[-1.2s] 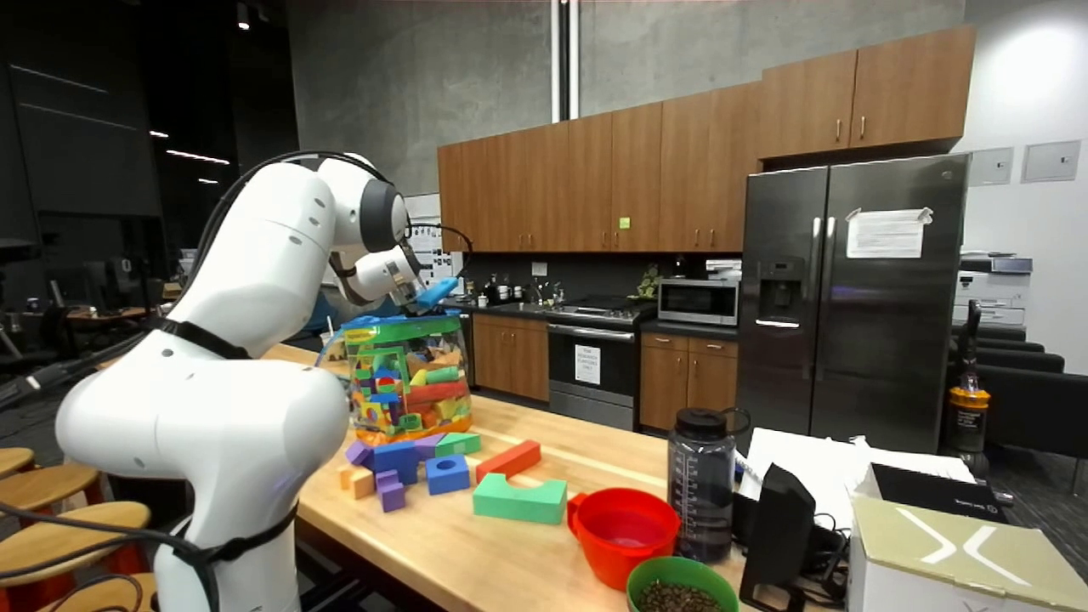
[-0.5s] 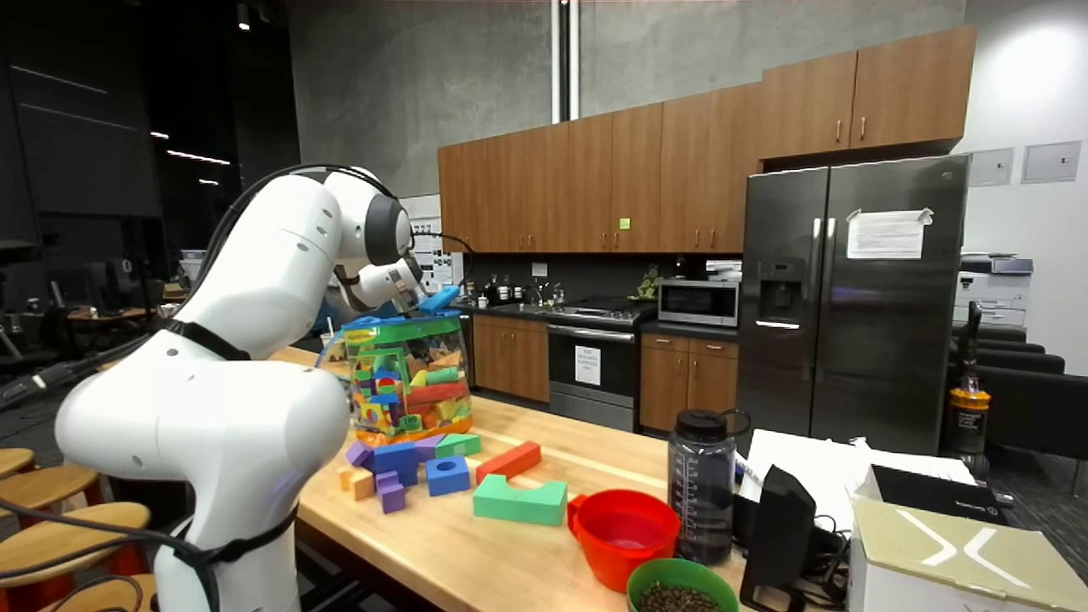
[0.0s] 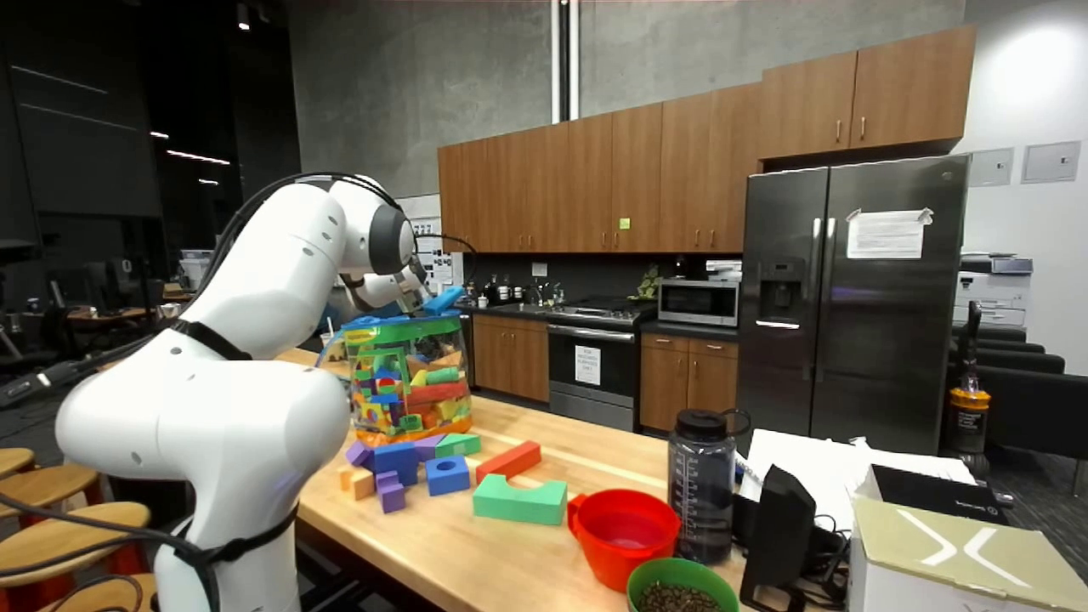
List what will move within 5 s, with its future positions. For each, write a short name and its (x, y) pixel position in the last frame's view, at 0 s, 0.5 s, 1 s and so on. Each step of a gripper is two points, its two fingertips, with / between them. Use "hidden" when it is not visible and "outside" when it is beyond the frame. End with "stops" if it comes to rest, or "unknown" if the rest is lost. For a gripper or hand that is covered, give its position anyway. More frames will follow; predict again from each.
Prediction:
tan block with round hole: (442, 359) (448, 359) (457, 346) (467, 314) (478, 282) (479, 282) (477, 293) (442, 314) (420, 342) (409, 373) (404, 391)
clear bag of toy blocks: (408, 379) (414, 378) (421, 377) (427, 375) stops
gripper: (453, 356)/(445, 364) (456, 355)/(453, 358) (465, 335)/(463, 338) (471, 308)/(469, 312) (477, 286)/(476, 289) (499, 270)/(498, 273) (494, 294)/(491, 297) (445, 326)/(439, 329) (432, 351)/(425, 356) (422, 389)/(414, 394) (418, 410)/(411, 415)

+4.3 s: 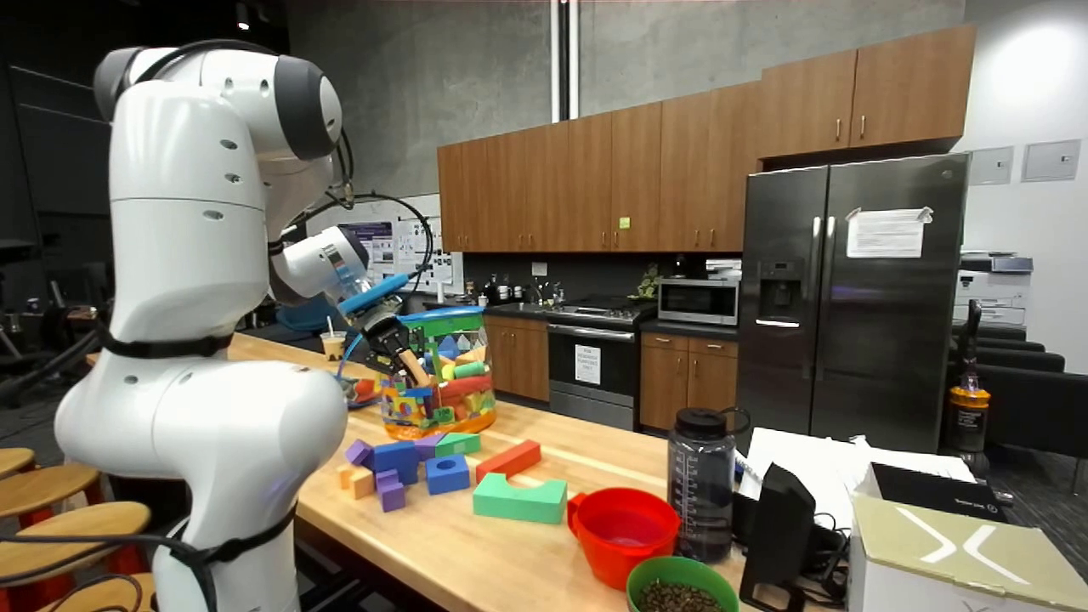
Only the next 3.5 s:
tan block with round hole: (411, 367) (406, 385) (400, 403) (399, 413) (409, 408) (420, 406) (442, 445) (442, 445)
gripper: (427, 377)/(419, 381) (416, 406)/(409, 410) (420, 416)/(413, 420) (415, 424)/(408, 430) (427, 412)/(421, 418) (431, 406)/(423, 414) (434, 396)/(413, 421) (470, 361)/(445, 389)

